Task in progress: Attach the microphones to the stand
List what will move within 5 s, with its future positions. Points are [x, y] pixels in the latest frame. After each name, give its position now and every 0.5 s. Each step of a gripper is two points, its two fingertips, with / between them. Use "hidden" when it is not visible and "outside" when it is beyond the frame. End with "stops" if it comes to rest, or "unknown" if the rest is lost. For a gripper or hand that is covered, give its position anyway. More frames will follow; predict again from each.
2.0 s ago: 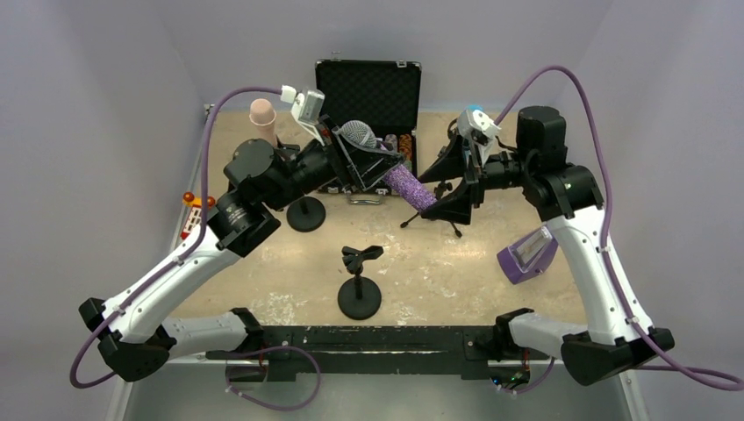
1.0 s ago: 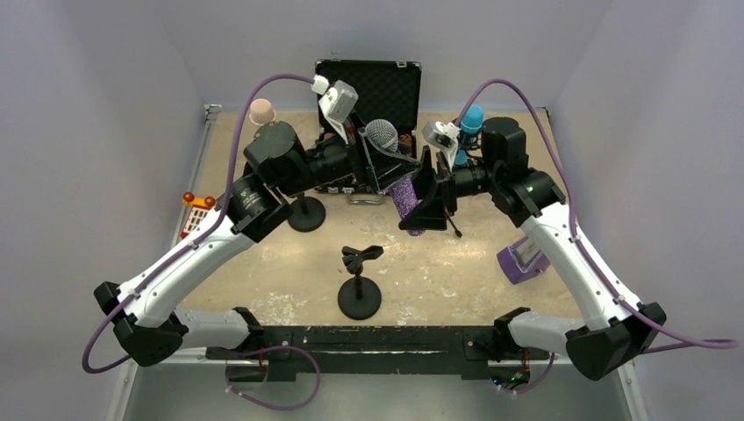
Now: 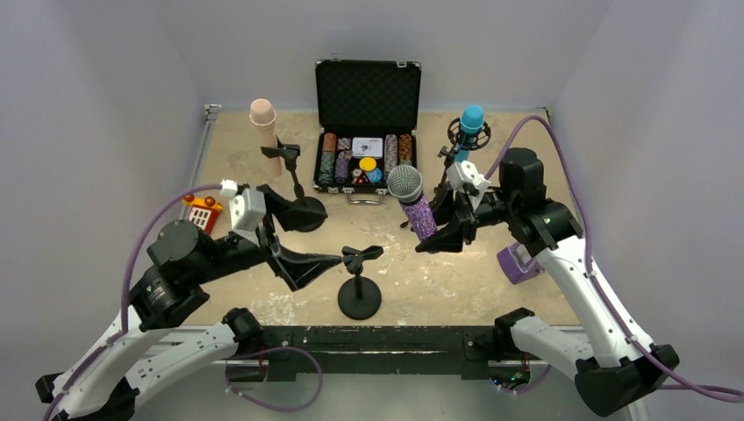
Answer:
purple glitter microphone: [416, 207] [413, 234] [412, 235] [407, 236] [404, 238] [403, 238] [403, 238] [403, 238] [403, 238] [400, 233] [395, 230]
robot's left gripper: [329, 215]/[342, 256] [325, 247]/[338, 285] [331, 251]/[343, 288] [335, 252]/[347, 289] [340, 251]/[351, 288] [343, 249]/[355, 286] [344, 248]/[355, 285] [341, 251]/[352, 288] [339, 251]/[351, 288] [343, 249]/[354, 286] [344, 239]/[358, 276]
robot's right gripper: [416, 244]/[412, 229] [416, 261]/[412, 245] [415, 261]/[410, 245] [413, 264]/[407, 248] [411, 266]/[406, 251] [410, 266]/[405, 251] [410, 266]/[405, 251] [410, 266]/[405, 251] [410, 265]/[405, 250] [409, 263]/[404, 248] [405, 258]/[400, 243]

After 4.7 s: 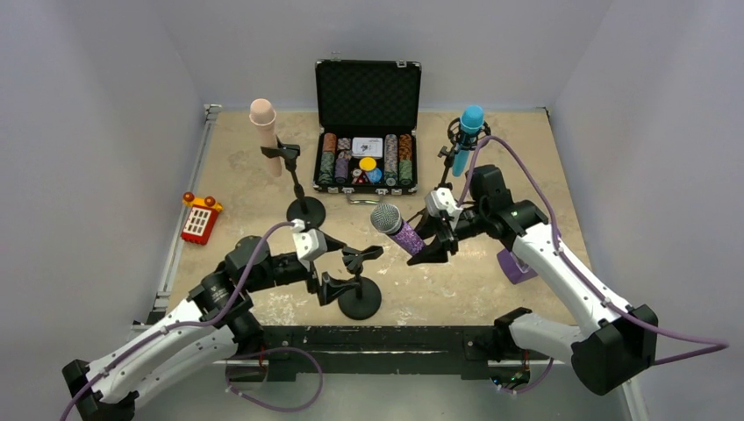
purple glitter microphone: [399, 231] [391, 230] [384, 235] [376, 241] [376, 244] [378, 245] [378, 245] [378, 245] [374, 221] [383, 188] [394, 176]
black round-base microphone stand: [359, 284] [359, 284] [359, 283] [361, 283] [362, 285] [363, 286] [363, 286] [363, 286] [363, 260] [368, 227] [373, 213]
robot's left gripper: [347, 246]/[359, 282] [346, 233]/[360, 270] [358, 247]/[361, 256] [356, 249]/[360, 262] [354, 248]/[359, 261] [344, 243]/[355, 276] [336, 250]/[348, 282] [333, 248]/[347, 279] [330, 247]/[344, 277] [324, 247]/[340, 276] [322, 247]/[339, 276]
robot's right gripper: [407, 260]/[402, 246] [401, 260]/[396, 246] [396, 266]/[391, 252] [384, 274]/[377, 261] [376, 275]/[370, 262] [381, 281]/[369, 255] [384, 267]/[372, 238] [382, 271]/[369, 244] [373, 254]/[367, 236] [366, 189]/[368, 173] [375, 180]/[382, 147]

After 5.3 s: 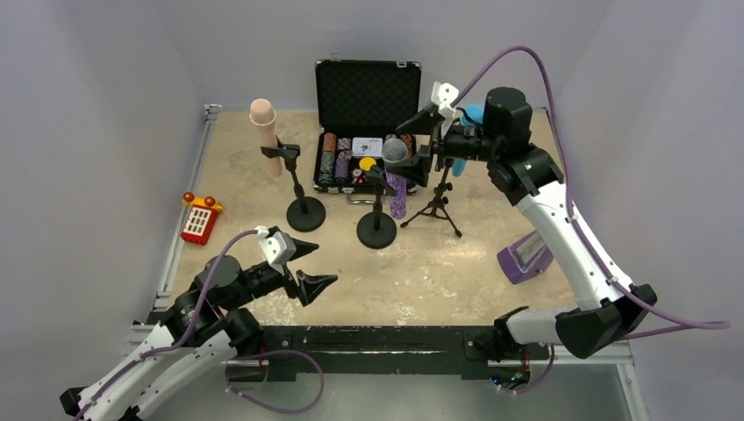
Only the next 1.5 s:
robot's left gripper: [319, 246]/[337, 275] [301, 239]/[326, 265] [262, 229]/[297, 242] [231, 211]/[271, 211]
robot's right gripper: [388, 166]/[397, 130] [422, 163]/[441, 122] [449, 214]/[471, 181] [458, 218]/[486, 194]

